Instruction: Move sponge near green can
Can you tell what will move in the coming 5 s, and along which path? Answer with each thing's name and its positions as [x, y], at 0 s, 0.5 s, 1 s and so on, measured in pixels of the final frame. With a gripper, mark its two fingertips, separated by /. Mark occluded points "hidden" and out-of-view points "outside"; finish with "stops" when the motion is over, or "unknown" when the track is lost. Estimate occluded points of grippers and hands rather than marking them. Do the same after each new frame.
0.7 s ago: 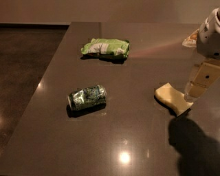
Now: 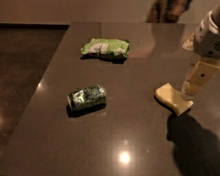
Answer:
yellow sponge: [173, 99] [173, 99] [173, 99] [173, 99] [173, 99] [168, 98] [161, 93] [151, 90] [141, 90] [137, 93] [134, 96]
robot gripper: [186, 98]/[184, 46] [178, 103]/[186, 59] [170, 109]/[188, 72] [167, 116]/[187, 85] [165, 118]/[184, 92] [167, 111]/[175, 96] [163, 104]/[170, 90] [154, 101]/[161, 87] [146, 102]/[150, 87] [142, 104]/[145, 89] [140, 106]/[142, 91]

